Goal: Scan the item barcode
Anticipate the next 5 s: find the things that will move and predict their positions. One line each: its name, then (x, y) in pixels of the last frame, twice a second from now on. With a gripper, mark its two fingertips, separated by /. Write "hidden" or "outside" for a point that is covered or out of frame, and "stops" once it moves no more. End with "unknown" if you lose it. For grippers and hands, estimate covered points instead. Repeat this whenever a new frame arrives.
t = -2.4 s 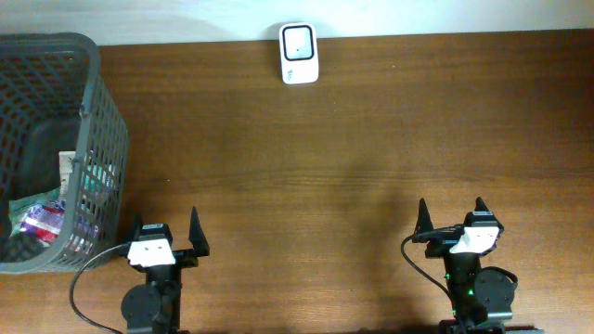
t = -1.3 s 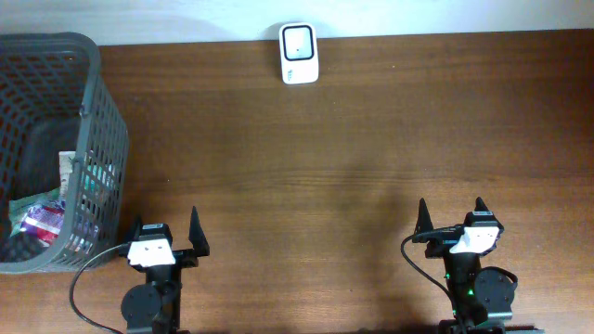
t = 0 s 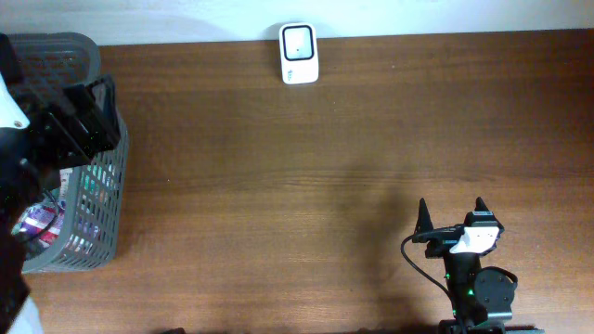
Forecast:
red and purple packet: (56, 228) (56, 228) (56, 228) (32, 193) (21, 124) (158, 80) (268, 115) (301, 151) (328, 161) (339, 162) (339, 162)
robot's left gripper: (37, 97)/(106, 77) outside/(6, 139) (7, 233)/(41, 188) (53, 230)/(60, 221) outside (172, 60)/(184, 55) (266, 101)/(280, 102) (303, 131)/(331, 136) (303, 111)/(350, 111) (37, 83)/(90, 47) (11, 187)/(45, 145)

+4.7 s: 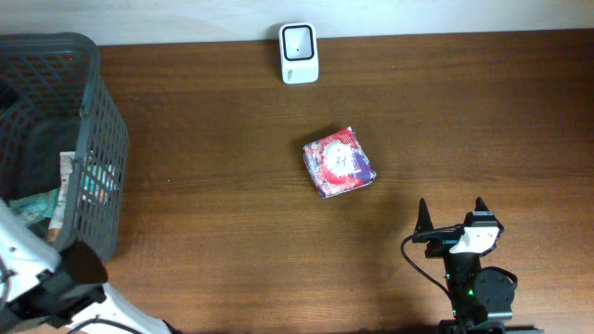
small teal tissue pack: (97, 179) (97, 179) (97, 183) (97, 188) hidden (74, 72) (143, 104) (257, 156) (280, 166) stops
robot's left gripper: outside/(6, 99) (39, 185)/(68, 146) (76, 195)/(97, 158) (81, 198)/(98, 168) (92, 197)/(97, 188) outside (238, 97)/(259, 91) (281, 162)/(306, 163) (282, 158)/(307, 156) (302, 142)/(335, 139) (260, 169)/(292, 159)

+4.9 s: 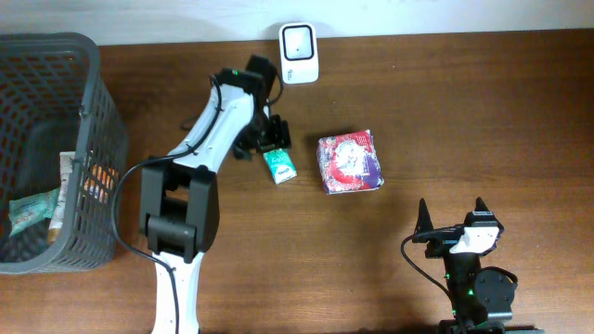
small teal tissue pack: (280, 166) (291, 166) (301, 165) stops
white tube with gold cap: (64, 195) (64, 195) (64, 195) (64, 195) (64, 195) (64, 195) (63, 192) (62, 186) (15, 133) (49, 167) (84, 161)
small orange tissue pack: (100, 183) (100, 183) (100, 183) (100, 183) (100, 183) (100, 183) (99, 181) (94, 178) (38, 105) (83, 157) (101, 178)
robot's left gripper: (252, 159)/(284, 152) (279, 168)/(300, 163) (289, 151)/(320, 149) (101, 41)/(158, 20) outside/(14, 104) (33, 197)/(73, 178) (56, 198)/(72, 191) (72, 202)/(76, 200) (5, 123)/(8, 122) (68, 192)/(71, 191) (68, 192)/(73, 189)

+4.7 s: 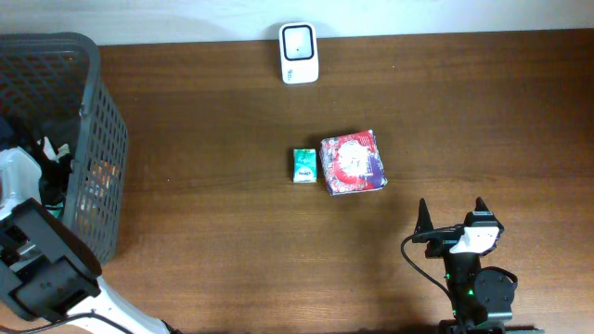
white tube with gold cap: (63, 181) (98, 148) (132, 115) (170, 94) (221, 125) (272, 155) (282, 161) stops
robot's left gripper: (68, 196)/(77, 190) (66, 188)/(67, 187) (11, 101)/(12, 100) (216, 107)/(218, 107) (277, 163)/(278, 163) (266, 143)/(295, 143) (116, 51)/(177, 36) outside/(41, 121) (28, 212)/(51, 172) (31, 234)/(46, 192) (39, 226)/(48, 205)

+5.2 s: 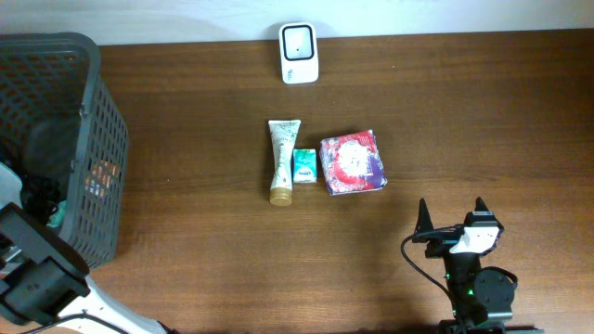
white tube with gold cap: (282, 161) (282, 161) (282, 161) (283, 161) (283, 161) (284, 161) (291, 161) stops
mint green wipes pouch: (46, 213) (5, 136) (206, 67) (237, 154) (241, 166) (243, 166) (259, 165) (268, 165) stops
robot's left gripper: (44, 225)/(49, 213) outside (198, 68)/(216, 66) (250, 145)/(267, 149) (215, 141)/(247, 138) (229, 166)/(251, 159) (261, 166)/(286, 164) (178, 66)/(227, 54) outside/(24, 92) (46, 183)/(81, 164) (77, 177)/(107, 170)

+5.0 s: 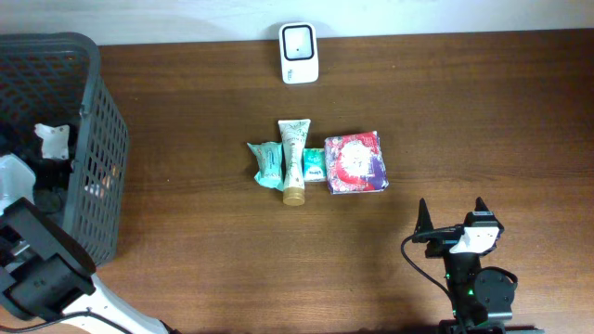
small orange tissue pack: (101, 179) (97, 175) (79, 76) (186, 135) (236, 168) (241, 174) stops
robot's left gripper: (77, 177)/(107, 170) (89, 172)/(89, 172) (65, 74)/(65, 74) (214, 142)/(214, 142) (234, 159)/(244, 157) (202, 126)/(248, 118) (131, 128)/(200, 113) (32, 177)/(95, 133) (0, 205)/(53, 149) stops
robot's right gripper: (424, 201)/(474, 200) (424, 201)/(474, 200) (424, 201)/(474, 200) (424, 201)/(474, 200) (424, 201)/(474, 200) (424, 201)/(474, 200) (424, 201)/(474, 200) (424, 201)/(474, 200) (424, 201)/(474, 200) (387, 220)/(429, 192) (438, 206)/(511, 166)

